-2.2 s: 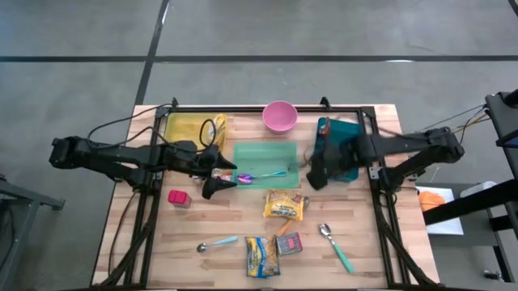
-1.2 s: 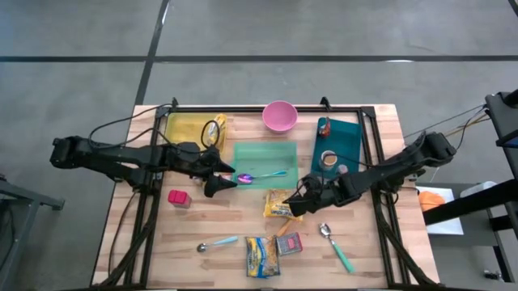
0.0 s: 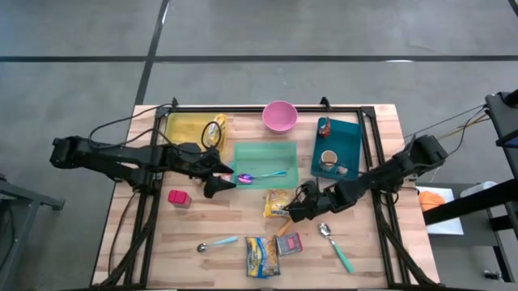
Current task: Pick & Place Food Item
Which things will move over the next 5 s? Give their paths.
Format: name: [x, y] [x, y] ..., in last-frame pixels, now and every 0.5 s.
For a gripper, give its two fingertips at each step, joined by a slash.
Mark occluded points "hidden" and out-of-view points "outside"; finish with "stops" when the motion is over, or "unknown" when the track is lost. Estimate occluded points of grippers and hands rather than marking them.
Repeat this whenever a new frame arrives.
yellow candy bag: [284, 205] [284, 205] [283, 206] [283, 210] [285, 216] [281, 219] [278, 215] [276, 213] [274, 216] [270, 216] [266, 216]
robot's left gripper: [234, 172]/[236, 186] [233, 172]/[236, 186] [233, 172]/[236, 186] [233, 172]/[236, 186] [236, 168]/[239, 182] [243, 171]/[242, 185] [250, 180]/[244, 198] [262, 195]/[253, 215] [272, 200]/[261, 219] [271, 206]/[258, 225] [268, 211]/[260, 221]
robot's right gripper: [290, 212]/[303, 207] [288, 214]/[298, 210] [293, 212]/[293, 212] [291, 209]/[291, 209] [291, 216]/[291, 216] [286, 215]/[286, 215] [280, 212]/[280, 212] [277, 210]/[277, 210] [275, 210]/[275, 210] [270, 212]/[270, 212] [263, 212]/[263, 212]

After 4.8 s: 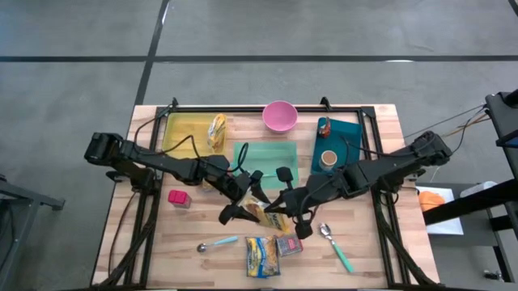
yellow candy bag: [266, 214] [266, 219] [264, 219] [261, 215] [245, 189] [222, 146] [200, 118] [202, 122] [209, 131] [210, 135] [211, 135]
robot's left gripper: [271, 206]/[260, 223] [265, 215]/[260, 221] [265, 213]/[261, 218] [261, 206]/[259, 211] [254, 194]/[253, 199] [218, 144]/[222, 148] [195, 113]/[201, 114] [196, 112]/[202, 113] [204, 115]/[209, 117] [203, 125]/[208, 126] [207, 131]/[217, 134]
robot's right gripper: [265, 212]/[265, 212] [263, 212]/[263, 212] [263, 205]/[263, 204] [262, 200]/[262, 197] [259, 194]/[262, 176] [277, 197]/[284, 182] [284, 205]/[290, 192] [284, 206]/[289, 193] stops

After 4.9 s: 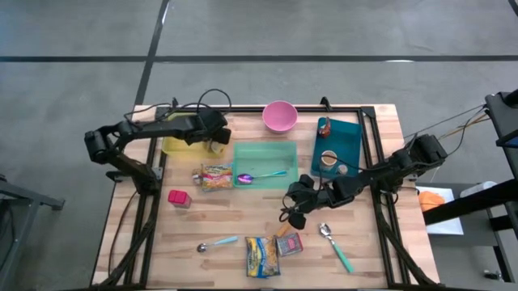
robot's left gripper: [207, 130]/[216, 132] [204, 131]/[218, 135] [202, 124]/[216, 130] [209, 147]/[218, 159] [217, 167]/[223, 183] [223, 177]/[228, 193] [229, 182]/[231, 195] [228, 179]/[230, 192] [228, 178]/[230, 190] [225, 173]/[227, 184] [226, 181]/[226, 182]

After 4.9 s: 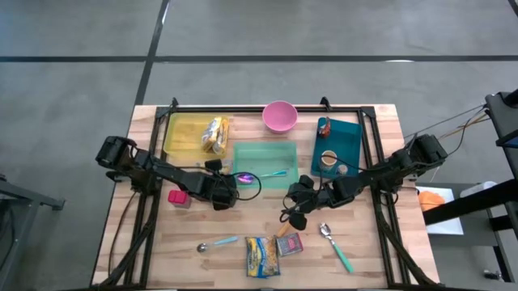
multicolored snack bag: [217, 177] [217, 177] [214, 172] [201, 149] [197, 132] [196, 132] [195, 135] [194, 138] stops
small glass shaker: hidden hidden hidden [189, 176] [195, 177] [199, 176] [202, 175] [205, 174] [200, 176] stops
robot's left gripper: [226, 180]/[226, 181] [227, 181]/[227, 182] [225, 172]/[225, 172] [209, 131]/[209, 131] [205, 112]/[206, 112] [205, 120]/[206, 120] [203, 127]/[204, 127] [203, 130]/[206, 130] [201, 129]/[210, 131] [202, 132]/[211, 135] [195, 164]/[199, 172]

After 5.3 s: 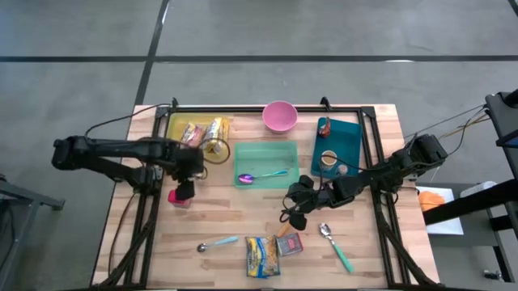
spice tin with pink lid: [180, 199] [180, 199] [180, 199] [180, 199] [180, 199] [180, 199] [182, 199] [192, 201] [212, 204] [231, 207] [241, 207]
robot's left gripper: [192, 177]/[193, 188] [183, 186]/[182, 198] [184, 188]/[184, 200] [186, 189]/[185, 200] [183, 187]/[181, 205] [184, 189]/[180, 207] [181, 193]/[180, 204] [197, 197]/[197, 208] [223, 200]/[222, 212] [239, 198]/[238, 211] [240, 198]/[238, 211]
robot's right gripper: [282, 211]/[286, 197] [282, 211]/[286, 197] [282, 211]/[286, 197] [282, 211]/[286, 197] [282, 211]/[286, 197] [282, 211]/[286, 197] [281, 211]/[285, 197] [275, 212]/[278, 198] [265, 217]/[265, 200] [252, 220]/[252, 204] [247, 214]/[249, 197]

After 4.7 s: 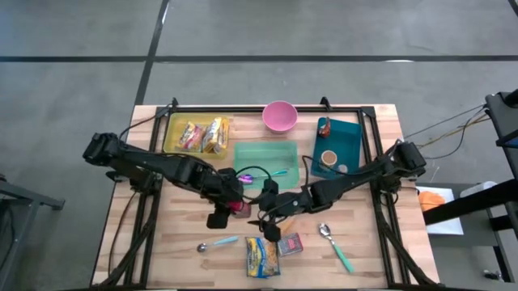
spice tin with pink lid: [239, 208] [242, 206] [245, 207] [246, 206] [245, 202] [247, 194] [260, 187] [267, 188] [265, 189] stops
robot's left gripper: [238, 199]/[236, 212] [241, 198]/[239, 211] [243, 200]/[241, 213] [244, 201]/[242, 214] [247, 194]/[244, 216] [235, 173]/[234, 196] [242, 170]/[240, 194] [254, 170]/[254, 194] [258, 175]/[254, 199] [258, 177]/[254, 201] [263, 178]/[258, 201]
robot's right gripper: [248, 220]/[249, 203] [248, 215]/[250, 198] [248, 215]/[250, 198] [248, 213]/[249, 201] [248, 211]/[250, 200] [249, 204]/[252, 194] [264, 197]/[267, 185] [265, 198]/[267, 186] [265, 201]/[266, 189] stops

